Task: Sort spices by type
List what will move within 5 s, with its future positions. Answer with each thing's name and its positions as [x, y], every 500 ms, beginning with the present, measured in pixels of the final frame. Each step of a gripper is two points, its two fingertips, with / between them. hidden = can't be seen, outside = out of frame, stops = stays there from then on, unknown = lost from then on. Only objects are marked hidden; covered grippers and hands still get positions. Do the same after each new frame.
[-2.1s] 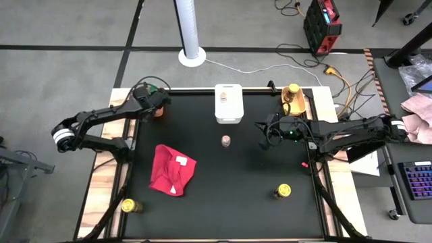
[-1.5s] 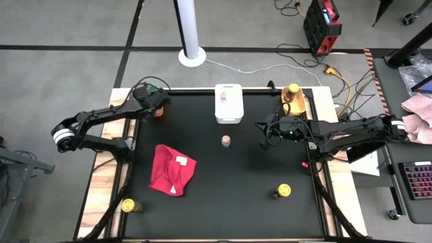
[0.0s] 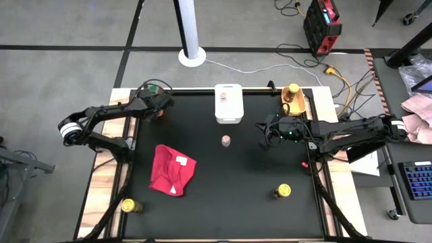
left gripper: [157, 108]/[149, 101] [160, 109]/[146, 99] [165, 115]/[150, 100] [173, 128]/[163, 106] [180, 146]/[157, 124] [186, 157]/[182, 144] [185, 167]/[181, 154] stops
right gripper: [255, 124]/[275, 113] [255, 124]/[275, 113] [255, 124]/[275, 113] [255, 125]/[275, 113] [247, 131]/[272, 110] [235, 142]/[257, 119] [237, 154]/[252, 130] [234, 156]/[247, 132] [224, 146]/[240, 124] [218, 140]/[237, 125] [215, 141]/[236, 127]

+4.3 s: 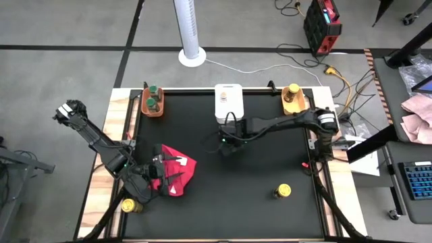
left gripper: [184, 172]/[182, 158] [184, 170]/[180, 156] [185, 170]/[181, 156] [187, 172]/[184, 159] [187, 172]/[184, 159] [187, 171]/[183, 158] [185, 166]/[177, 153] [184, 163]/[175, 150] [185, 163]/[176, 150] stops
right gripper: [219, 140]/[238, 124] [215, 140]/[236, 126] [215, 142]/[236, 129] [216, 146]/[236, 132] [217, 148]/[236, 134] [217, 144]/[235, 132] [220, 143]/[232, 136] [222, 143]/[230, 138] [222, 136]/[230, 130] [221, 116]/[229, 110] [221, 113]/[229, 108]

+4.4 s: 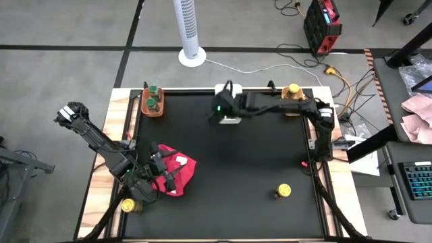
left gripper: [186, 163]/[178, 151] [186, 163]/[178, 151] [186, 163]/[178, 151] [186, 163]/[178, 151] [186, 163]/[178, 151] [186, 163]/[178, 151] [187, 167]/[180, 155] [187, 175]/[184, 163] [188, 183]/[188, 171] [180, 201]/[175, 177] [174, 202]/[175, 179]
right gripper: [221, 116]/[229, 111] [221, 114]/[229, 108] [221, 111]/[229, 106] [221, 109]/[229, 104] [220, 110]/[230, 103] [219, 110]/[231, 102] [221, 117]/[235, 107] [228, 131]/[245, 120] [234, 146]/[254, 134] [230, 144]/[248, 130] [225, 151]/[244, 132]

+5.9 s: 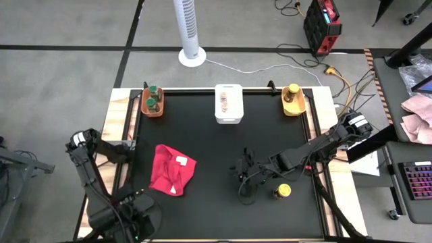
left gripper: [153, 206]/[132, 187] [157, 202]/[140, 186] [165, 184]/[140, 174] [167, 184]/[142, 173] [169, 184]/[142, 173] [171, 188]/[144, 179] stops
right gripper: [230, 169]/[248, 148] [248, 175]/[257, 150] [271, 186]/[280, 162] [273, 192]/[283, 169] [277, 198]/[283, 174] [278, 200]/[283, 175] [276, 198]/[284, 175] [277, 200]/[283, 178] [278, 199]/[284, 181] stops

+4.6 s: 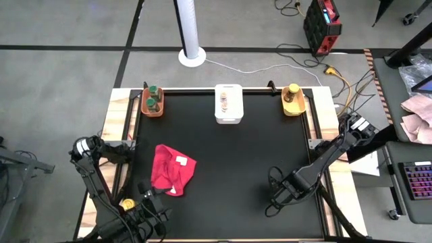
left gripper: [172, 188]/[143, 180] [172, 188]/[143, 180] [173, 187]/[143, 181] [173, 187]/[143, 180] [173, 186]/[143, 180] [173, 184]/[144, 178] [174, 182]/[145, 175] [175, 179]/[146, 174] stops
right gripper: [279, 198]/[284, 184] [279, 198]/[284, 184] [267, 189]/[273, 175] [259, 153]/[268, 141] [269, 118]/[279, 109] [281, 104]/[293, 95] [286, 101]/[298, 94] [288, 101]/[300, 94] [287, 102]/[299, 94] [287, 103]/[299, 95] [284, 104]/[300, 95]

